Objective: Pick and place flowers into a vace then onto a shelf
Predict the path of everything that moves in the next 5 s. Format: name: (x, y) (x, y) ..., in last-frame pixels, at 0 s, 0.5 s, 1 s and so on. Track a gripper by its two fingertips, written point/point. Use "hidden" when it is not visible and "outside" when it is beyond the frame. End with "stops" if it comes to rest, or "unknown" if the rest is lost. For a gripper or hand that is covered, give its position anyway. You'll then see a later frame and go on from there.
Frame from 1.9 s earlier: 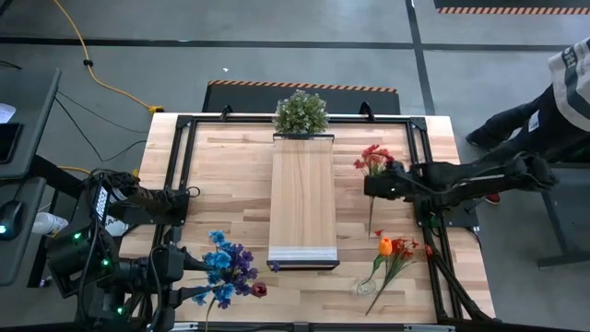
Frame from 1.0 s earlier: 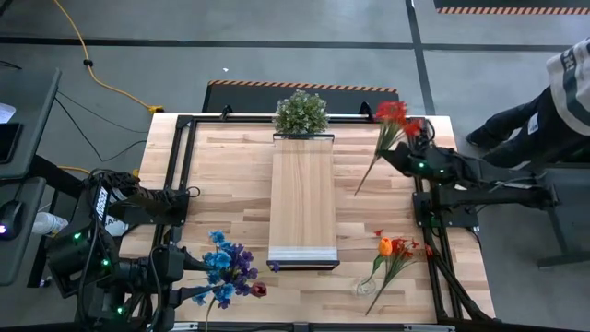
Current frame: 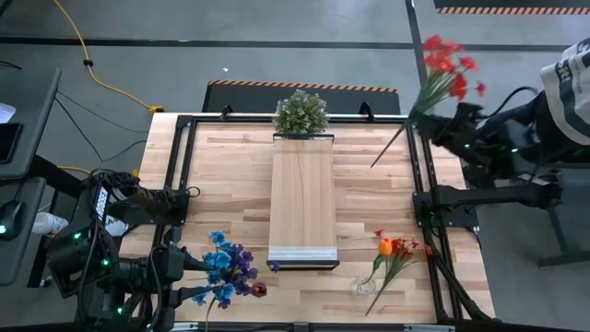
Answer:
large red flower bunch: (435, 86) (432, 84) (428, 89) (417, 120) (410, 156) (427, 189) (441, 218) (441, 249) (441, 279) (423, 289) (408, 291)
robot's right gripper: (411, 112)/(411, 112) (420, 102)/(420, 102) (405, 128)/(405, 128) (402, 159)/(402, 159) (396, 192)/(396, 192) (413, 221)/(413, 221) (432, 244)/(432, 244) (426, 278)/(426, 278) (417, 294)/(417, 294) (398, 291)/(398, 291) (391, 287)/(391, 287)

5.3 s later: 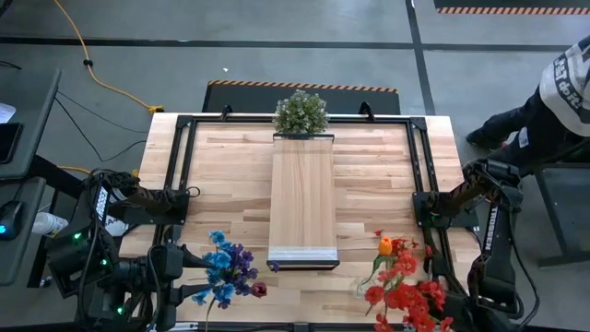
large red flower bunch: (403, 292) (390, 289) (378, 286) (369, 289) (367, 290) (362, 288) (358, 286) stops
robot's right gripper: (389, 290)/(389, 290) (374, 287)/(374, 287) (372, 283)/(372, 283) (366, 286)/(366, 286) stops

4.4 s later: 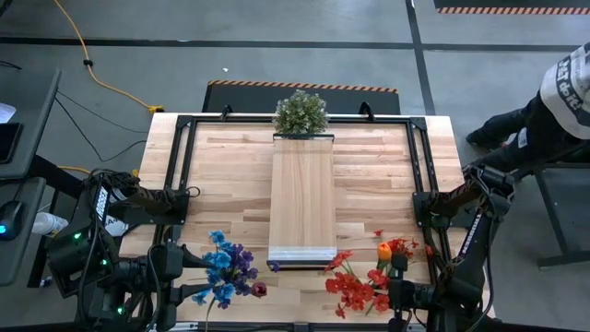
large red flower bunch: (358, 287) (356, 286) (353, 285) (361, 294) (369, 302) (371, 303) (371, 303) (371, 303) (371, 301) (371, 299) (371, 296)
robot's right gripper: (364, 290)/(364, 289) (364, 289)/(364, 288) (360, 291)/(361, 280) (362, 299)/(363, 285) (368, 310)/(368, 297) (368, 309)/(368, 297) (369, 309)/(369, 297) (369, 309)/(369, 296) (372, 313)/(371, 295) (382, 317)/(380, 294) (393, 321)/(391, 298)

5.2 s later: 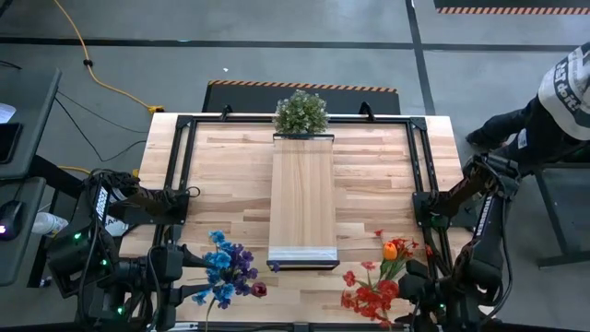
robot's right gripper: (397, 322)/(395, 300) (413, 330)/(412, 308) outside/(420, 312) (425, 305)/(430, 286) (428, 279)/(435, 260) (438, 274)/(449, 258) (437, 268)/(451, 256) (433, 247)/(449, 236) (425, 231)/(438, 219) (419, 229)/(429, 215) (404, 236)/(410, 220)

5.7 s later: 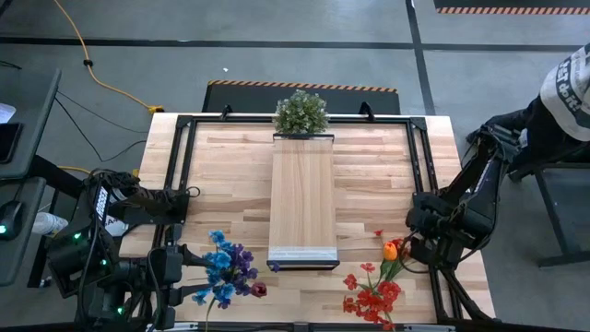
small red flower bunch: (395, 263) (395, 263) (395, 263) (395, 263) (395, 263) (395, 263) (395, 263) (395, 263) (400, 261) (402, 259) (409, 255)
robot's right gripper: (405, 237)/(410, 220) (410, 246)/(408, 227) (408, 261)/(398, 244) (408, 282)/(395, 266) (397, 288)/(386, 275) (396, 288)/(385, 277) (392, 287)/(383, 277) (391, 286)/(385, 279) (392, 274)/(391, 272) (395, 271)/(395, 271) (406, 268)/(406, 267)

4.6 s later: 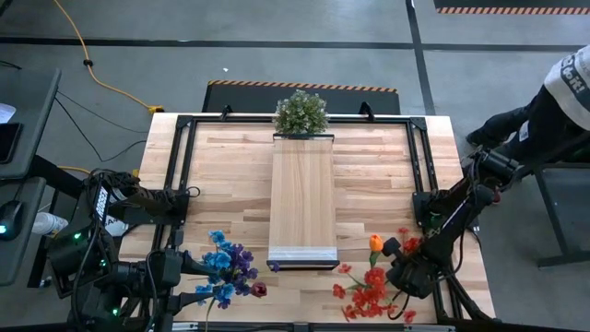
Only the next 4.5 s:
small red flower bunch: (403, 258) (411, 254) (417, 252) (416, 255) (419, 249) (422, 246) (428, 252) (438, 262) (444, 274) (445, 287)
robot's left gripper: (216, 273)/(214, 296) (216, 273)/(214, 296) (216, 272)/(215, 294) (216, 272)/(215, 294) (217, 272)/(215, 294) (217, 270)/(216, 293) (217, 270)/(216, 292) (217, 270)/(216, 292) (221, 264)/(221, 286) (222, 265)/(222, 287)
robot's right gripper: (396, 271)/(396, 271) (407, 266)/(407, 266) (409, 264)/(409, 264) (408, 270)/(408, 270) (412, 264)/(412, 264) (411, 267)/(411, 267) (420, 272)/(420, 272) (434, 289)/(434, 289) (438, 303)/(438, 303) (437, 325)/(437, 325)

